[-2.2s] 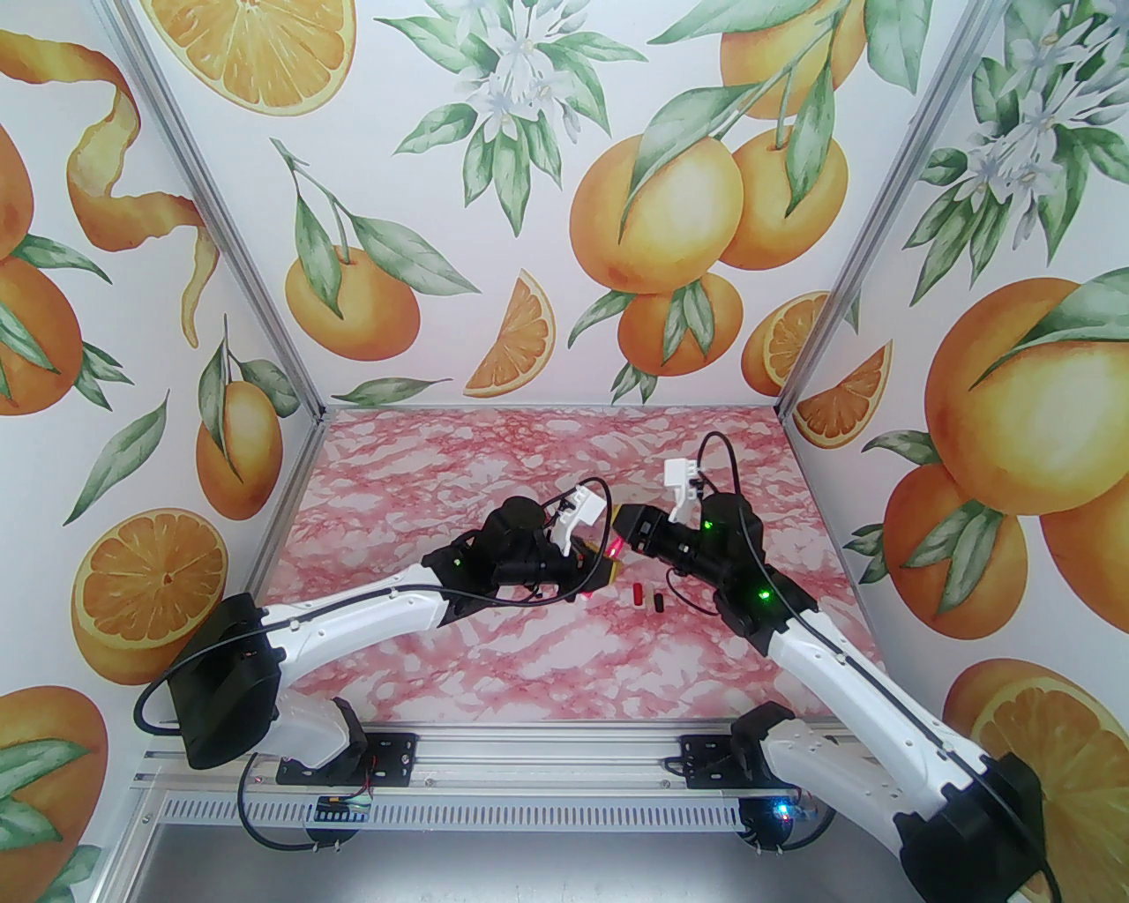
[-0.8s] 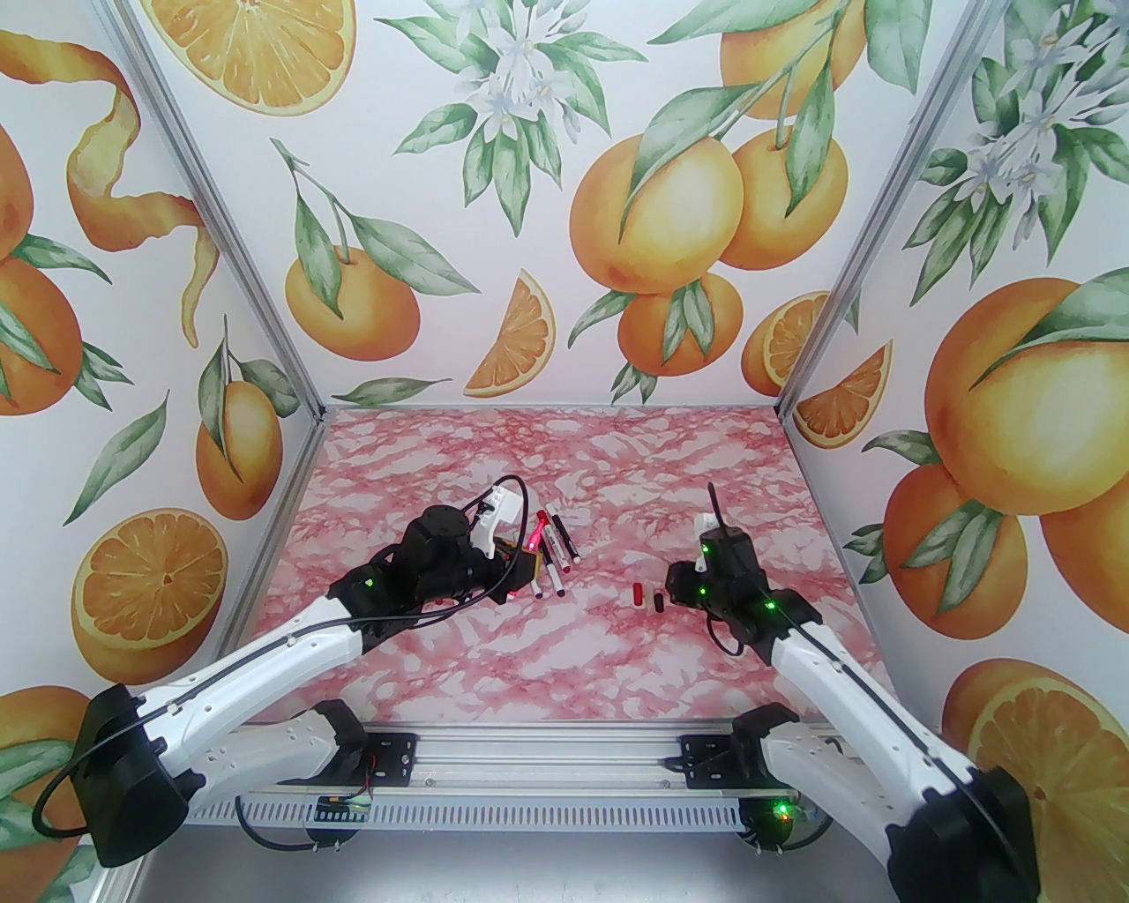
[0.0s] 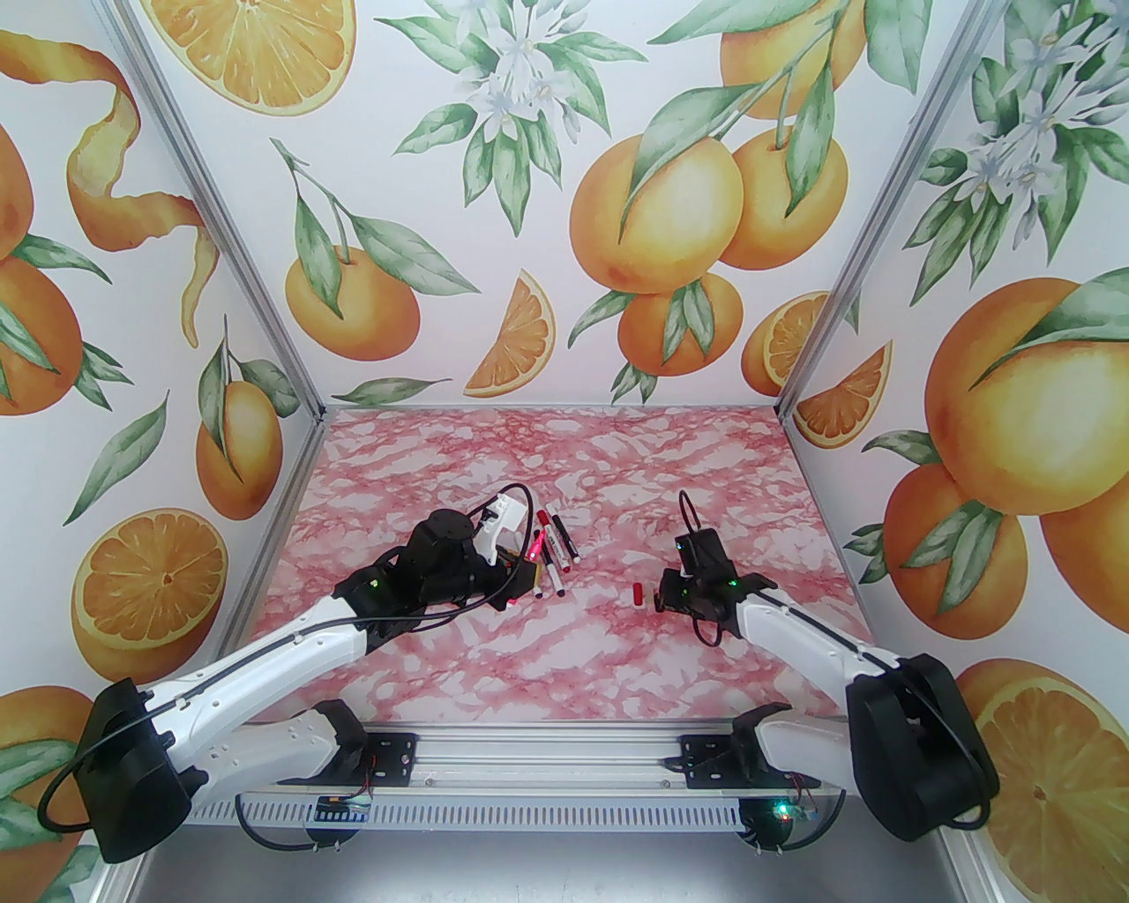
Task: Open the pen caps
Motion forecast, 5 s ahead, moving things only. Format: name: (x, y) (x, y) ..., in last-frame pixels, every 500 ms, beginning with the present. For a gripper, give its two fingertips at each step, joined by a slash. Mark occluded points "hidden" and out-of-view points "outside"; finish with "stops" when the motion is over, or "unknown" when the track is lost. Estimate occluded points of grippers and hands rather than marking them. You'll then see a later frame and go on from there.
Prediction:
pink highlighter: (527, 566) (527, 568) (517, 568) (507, 568) hidden hidden hidden hidden (489, 575) stops
left gripper: (536, 573)/(527, 566) (536, 575)/(527, 568) (528, 574)/(519, 568) (520, 574)/(510, 568) (513, 574)/(502, 570) (506, 576)/(494, 574) (498, 578)/(486, 578) (511, 575)/(496, 575) (530, 571)/(510, 571) stops
right gripper: (661, 596)/(670, 600) (660, 594)/(672, 600) (654, 582)/(664, 589) (648, 569)/(656, 578) (641, 568)/(648, 578) (632, 574)/(639, 587) (624, 579)/(631, 595) stops

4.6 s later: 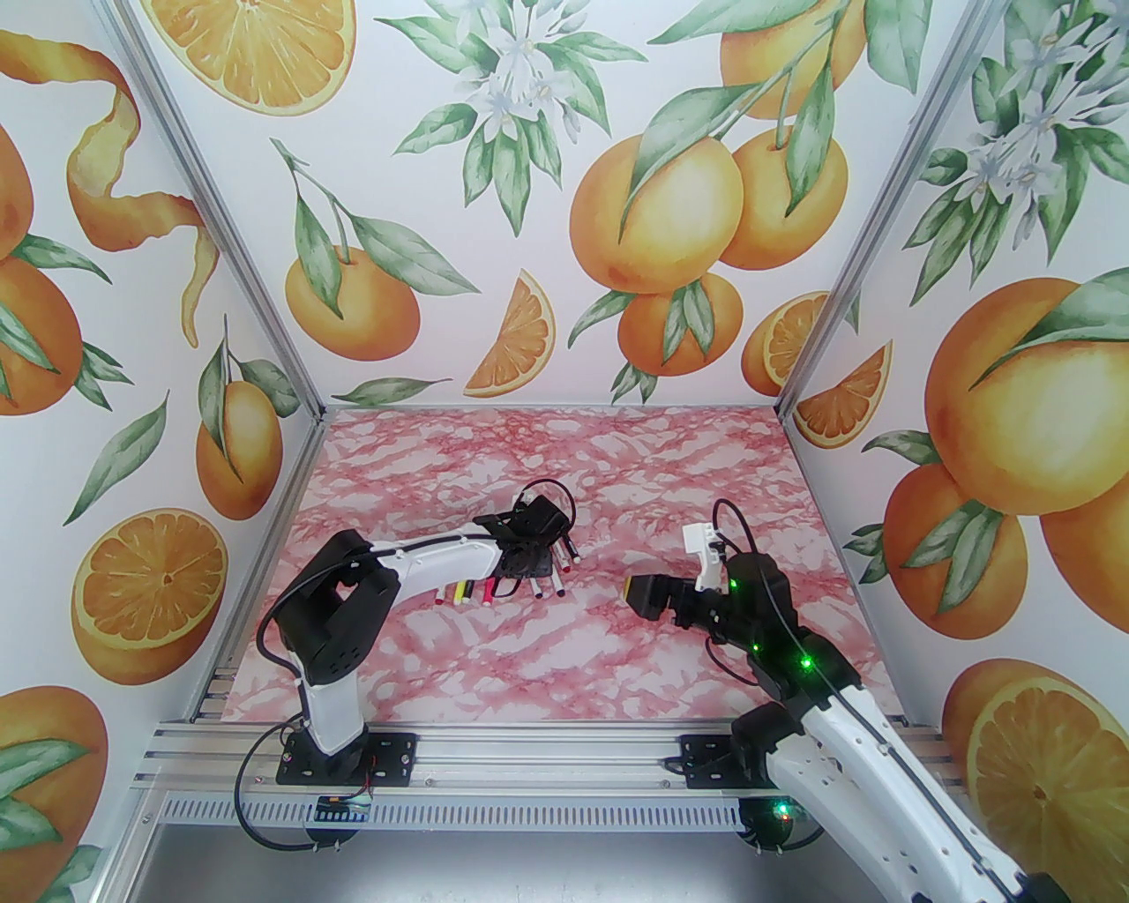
white pen: (529, 566) (524, 566) (518, 568) (518, 568) (553, 576) (585, 585) (597, 590) (601, 589) stops
left gripper: (542, 570)/(520, 570) (534, 573)/(517, 573) (527, 573)/(512, 572) (527, 572)/(514, 570) (561, 578)/(551, 574) (591, 589)/(584, 582) (602, 595)/(595, 588) (607, 593)/(600, 586) (613, 594)/(605, 586) stops
right gripper: (626, 586)/(633, 603) (626, 586)/(633, 603) (625, 584)/(632, 602) (626, 580)/(633, 597) (618, 559)/(626, 576) (610, 544)/(619, 560) (608, 544)/(617, 560) (611, 545)/(619, 561) stops

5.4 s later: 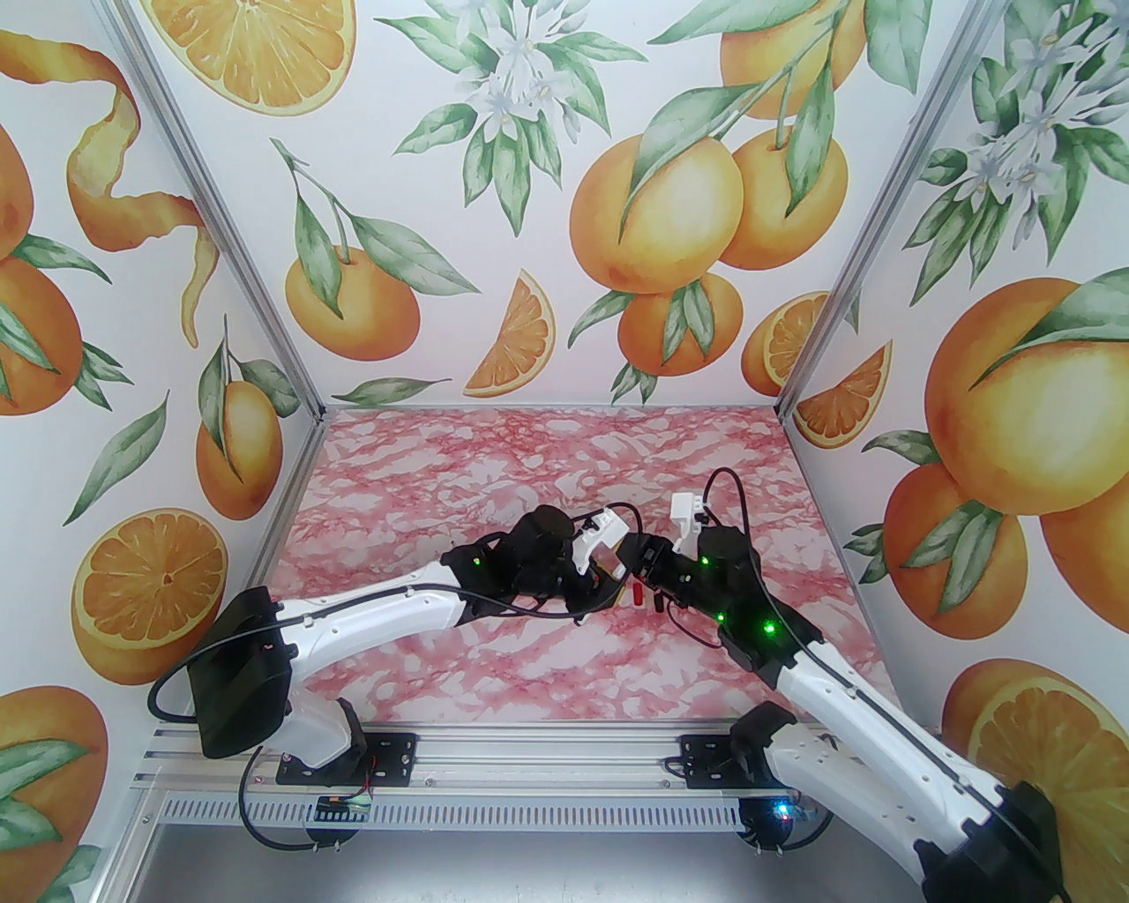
white pen: (607, 586) (593, 603) (566, 594) (539, 586) (519, 582) stops
left gripper: (621, 589)/(612, 582) (612, 605)/(603, 598) (584, 595)/(574, 588) (555, 585)/(545, 579) (535, 580)/(524, 575) stops
right gripper: (619, 547)/(626, 556) (635, 529)/(642, 536) (643, 555)/(650, 563) (650, 582)/(657, 589) (647, 614)/(655, 620) (632, 646)/(641, 651) (628, 646)/(638, 651) (624, 647)/(634, 651) (619, 644)/(629, 648) (623, 656)/(634, 660) (626, 662)/(637, 666)

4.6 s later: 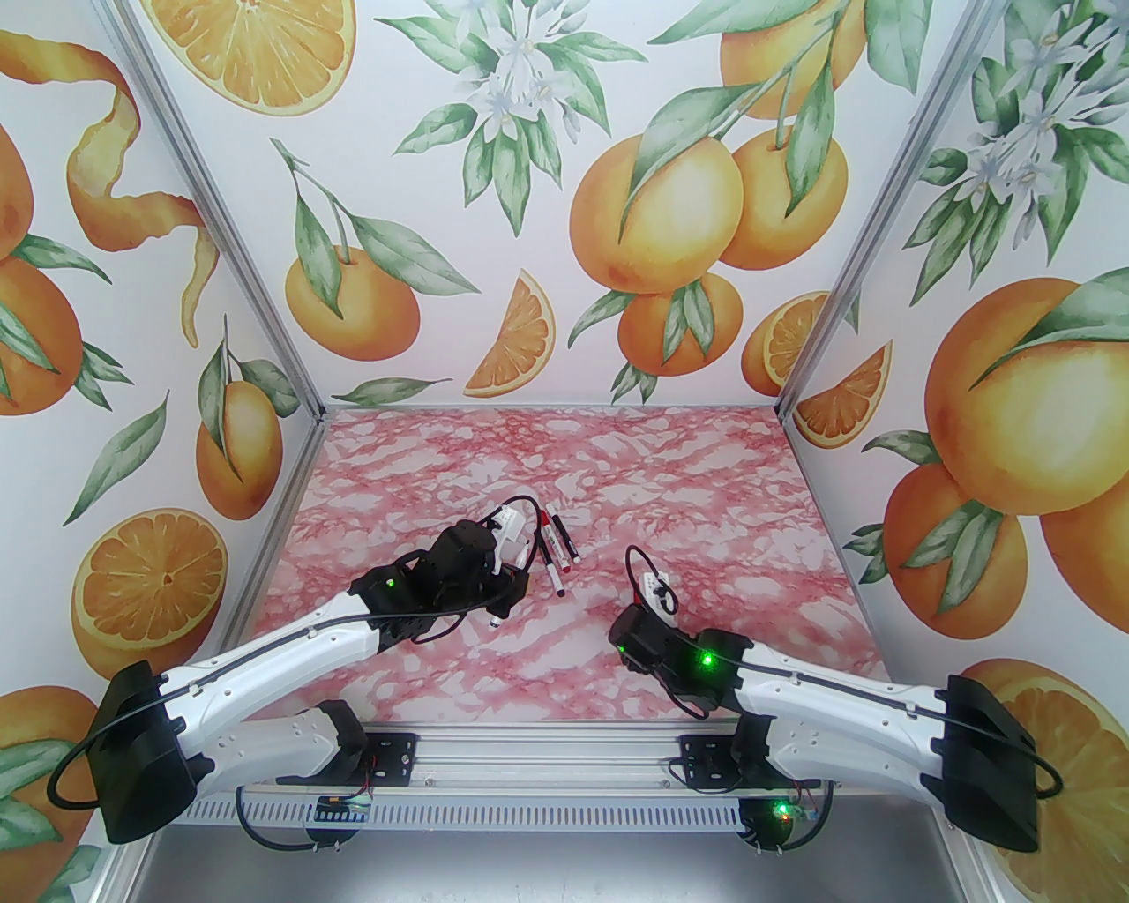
white pen: (512, 586) (512, 586) (512, 586) (512, 586) (502, 575) (487, 562) (486, 565) (487, 563) (487, 565) (481, 572) (493, 572)
left gripper: (527, 584)/(517, 578) (527, 584)/(517, 578) (527, 584)/(517, 578) (527, 584)/(517, 578) (518, 575)/(507, 569) (501, 563)/(491, 558) (500, 565)/(489, 559) (501, 563)/(490, 557) (501, 565)/(490, 560) (495, 568)/(485, 564) (504, 570)/(493, 567)
right gripper: (624, 660)/(635, 663) (627, 663)/(637, 666) (628, 666)/(639, 669) (629, 666)/(639, 669) (628, 656)/(639, 659) (628, 646)/(639, 646) (629, 647)/(642, 647) (628, 643)/(643, 643) (627, 641)/(647, 641) (618, 618)/(635, 623) (612, 611)/(625, 622)

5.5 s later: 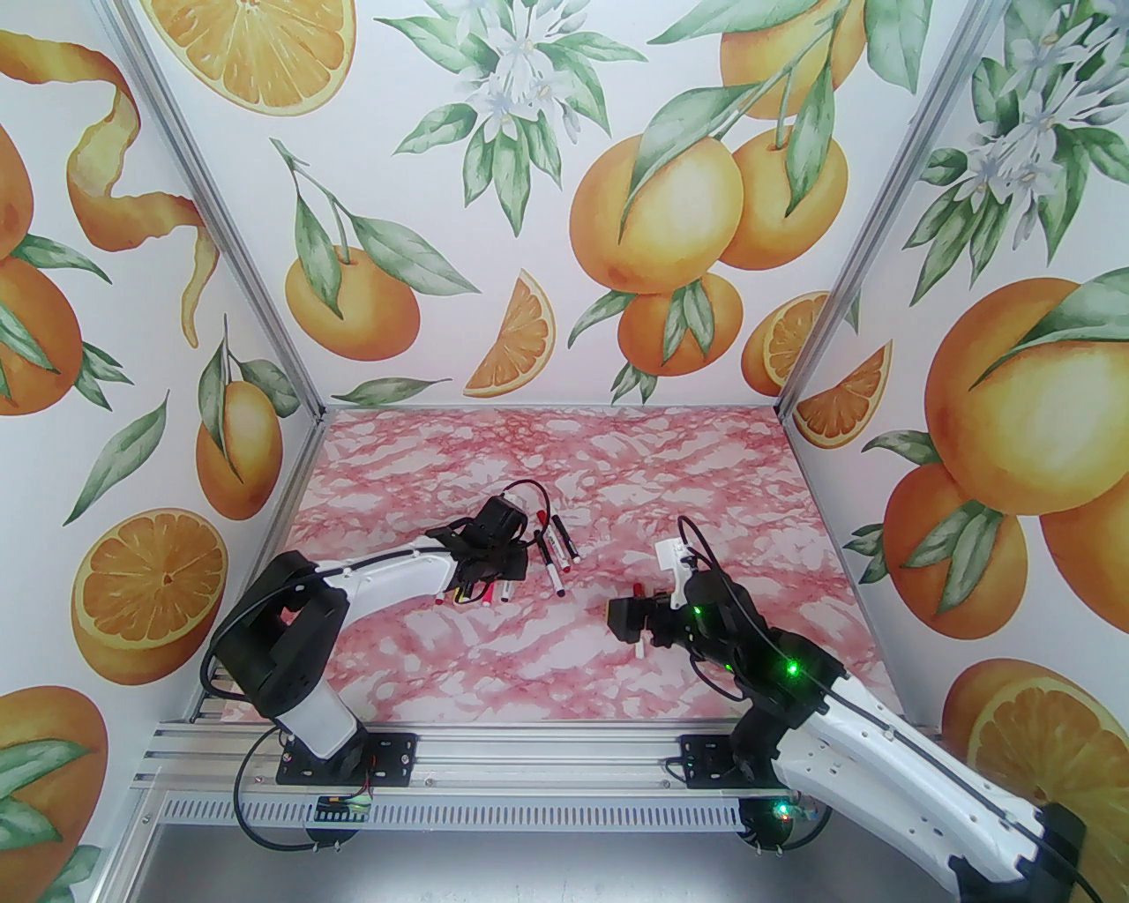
left gripper: (517, 571)/(505, 570) (515, 573)/(503, 571) (515, 576)/(500, 574) (522, 574)/(503, 572) (541, 568)/(520, 567) (559, 568)/(539, 568) (552, 569)/(537, 569) (542, 571)/(528, 570) (541, 573)/(527, 571) (543, 574)/(531, 571) (555, 575)/(545, 571)

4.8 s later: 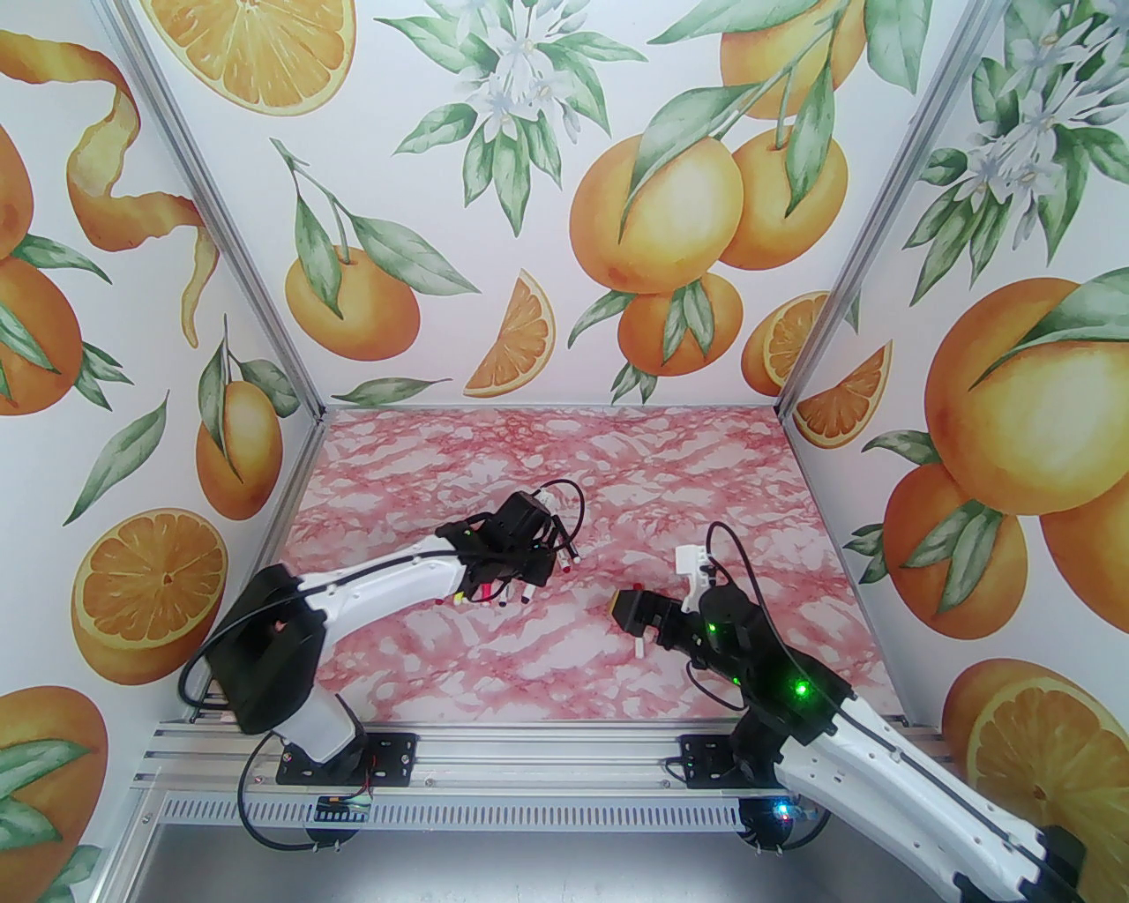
white marker with black cap: (538, 568) (565, 585) (592, 599) (597, 601) (600, 601) (602, 601) (604, 598) (606, 596) (602, 598) stops
left gripper: (547, 573)/(534, 570) (575, 583)/(567, 577) (601, 597)/(594, 590) (609, 601)/(602, 594) (611, 602)/(604, 595) (615, 603)/(608, 596) (620, 601)/(611, 594) (624, 600)/(615, 593) (621, 599)/(613, 592) stops
right gripper: (612, 600)/(621, 617) (608, 575)/(617, 593) (604, 557)/(613, 575) (608, 556)/(617, 575) (608, 559)/(616, 577) (611, 558)/(619, 576) (613, 556)/(622, 575) (617, 556)/(626, 574) (614, 557)/(622, 575) stops

